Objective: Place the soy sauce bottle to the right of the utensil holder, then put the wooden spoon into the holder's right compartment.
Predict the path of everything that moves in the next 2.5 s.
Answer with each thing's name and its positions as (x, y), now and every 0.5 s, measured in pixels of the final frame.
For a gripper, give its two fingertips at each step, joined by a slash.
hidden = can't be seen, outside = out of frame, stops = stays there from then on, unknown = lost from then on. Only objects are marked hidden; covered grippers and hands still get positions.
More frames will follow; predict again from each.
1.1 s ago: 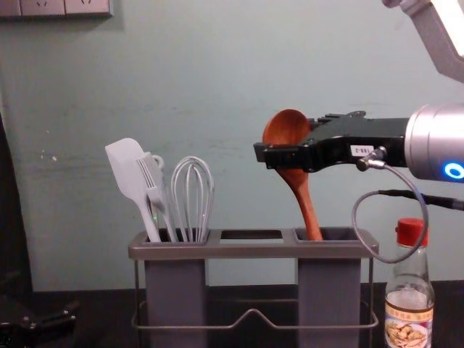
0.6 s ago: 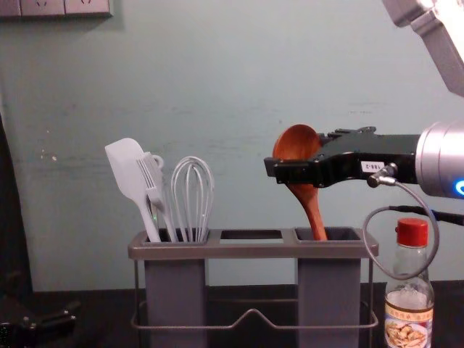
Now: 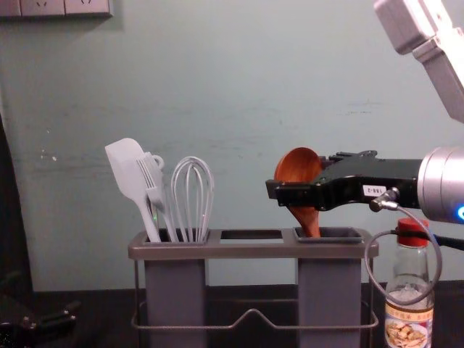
wooden spoon: (304, 202) (302, 208) stops
robot's right gripper: (273, 189)/(311, 165) (270, 189)/(312, 163) (272, 185)/(318, 156) (314, 191)/(368, 158) (361, 263)/(429, 225) (370, 278)/(441, 237)

